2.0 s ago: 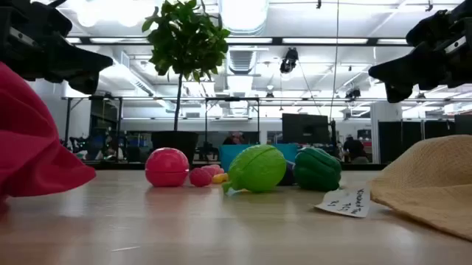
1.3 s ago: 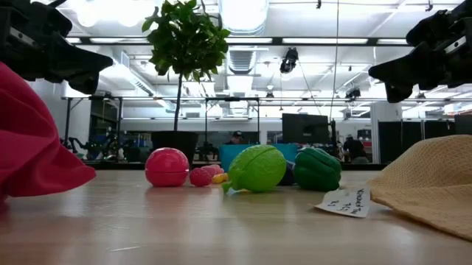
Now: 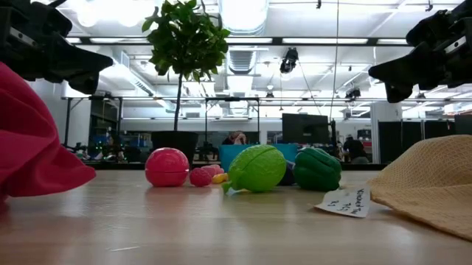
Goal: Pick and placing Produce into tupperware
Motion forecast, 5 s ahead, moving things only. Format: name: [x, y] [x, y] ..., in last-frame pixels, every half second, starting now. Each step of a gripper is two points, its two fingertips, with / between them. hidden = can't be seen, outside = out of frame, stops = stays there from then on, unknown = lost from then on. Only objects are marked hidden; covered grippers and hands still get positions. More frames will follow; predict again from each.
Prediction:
robot's left gripper: [110, 71]/[110, 71] [110, 71]/[110, 71] [110, 71]/[110, 71] [110, 71]/[110, 71] [111, 68]/[111, 68] [124, 64]/[123, 62] [140, 35]/[137, 28] [145, 38]/[143, 31] stops
robot's right gripper: [370, 73]/[370, 73] [370, 73]/[370, 73] [370, 73]/[370, 73] [370, 73]/[370, 73] [369, 67]/[369, 67] [357, 53]/[356, 56] [324, 34]/[322, 40] [289, 64]/[290, 69] [262, 109]/[265, 112] [253, 144]/[253, 145] [252, 163]/[252, 162]

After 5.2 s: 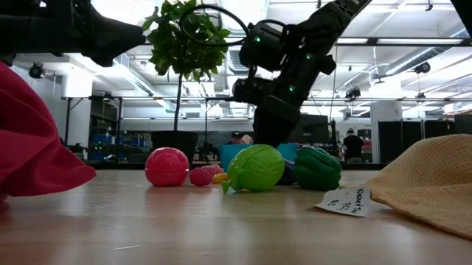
yellow toy fruit with green leaves: hidden hidden hidden [254, 149] [258, 145] [266, 128] [270, 112] [272, 110] [276, 115] [262, 129] hidden
robot's right gripper: [248, 166]/[249, 165] [249, 178]/[248, 175] [248, 177]/[249, 175] [247, 169]/[247, 168] [245, 155]/[246, 153] [261, 138]/[262, 138] [260, 111]/[263, 113] [262, 115]/[267, 116] [268, 119]/[274, 120] [251, 133]/[256, 134] [240, 149]/[245, 148]

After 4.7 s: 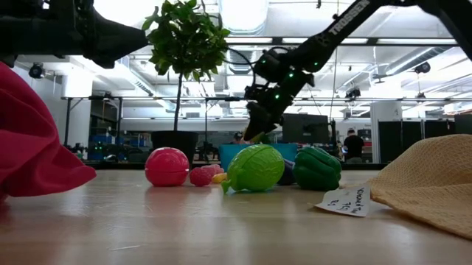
robot's right gripper: [245, 139]/[250, 139] [239, 151]/[244, 150] [240, 154]/[245, 153] [237, 151]/[242, 150] [236, 150]/[242, 149] [235, 150]/[242, 149] [239, 140]/[246, 140] [271, 109]/[276, 111] [299, 64]/[302, 70] [328, 46]/[328, 55] [322, 63]/[319, 73]

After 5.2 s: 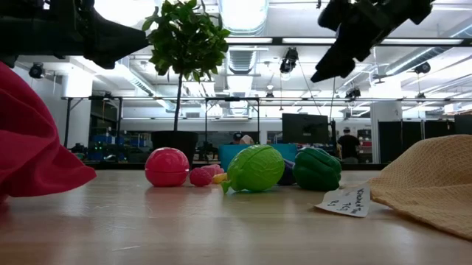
purple toy eggplant: [281, 173] [281, 173] [281, 173] [281, 173] [281, 173] [281, 173] [282, 173] [282, 167] [278, 153] [268, 129] [263, 113]
robot's right gripper: [316, 70]/[311, 80] [303, 88]/[292, 99] [286, 135]/[277, 140] [284, 157]/[272, 160] [280, 161]/[268, 164] [282, 177]/[270, 176] [287, 178]/[274, 178] [278, 169]/[272, 170] [274, 160]/[270, 159] [244, 120]/[244, 118] [254, 105]/[256, 105]

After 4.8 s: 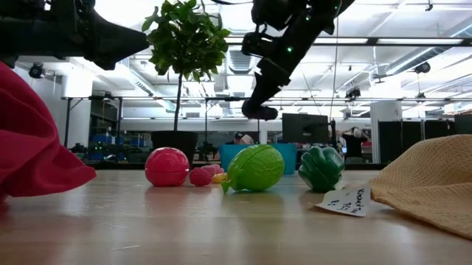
purple toy eggplant: [260, 111] [269, 116] [272, 132] hidden hidden hidden hidden hidden hidden hidden hidden
robot's right gripper: [249, 108]/[251, 107] [261, 112]/[264, 112] [264, 129]/[267, 129] [267, 142]/[270, 141] [271, 145]/[275, 144] [270, 146]/[276, 143] [270, 141]/[275, 139] [275, 105]/[280, 108] [287, 47]/[288, 54] [323, 32]/[314, 46] [335, 51]/[319, 66]

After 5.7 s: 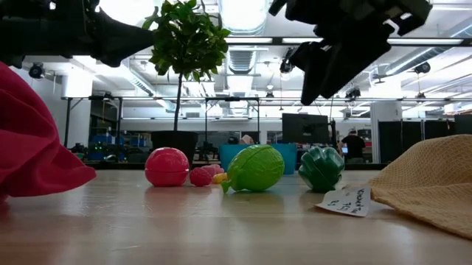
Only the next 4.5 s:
dark green toy bell pepper: [322, 169] [322, 169] [322, 169] [322, 169] [322, 169] [322, 169] [321, 169] [320, 169] [316, 164] [305, 137]
robot's right gripper: [323, 98]/[306, 104] [329, 129]/[295, 129] [329, 135]/[293, 136] [332, 156]/[293, 151] [333, 169]/[291, 163] [334, 200]/[294, 188] [331, 195]/[293, 185] [322, 193]/[299, 187] [322, 192]/[299, 185] [304, 162]/[291, 159]

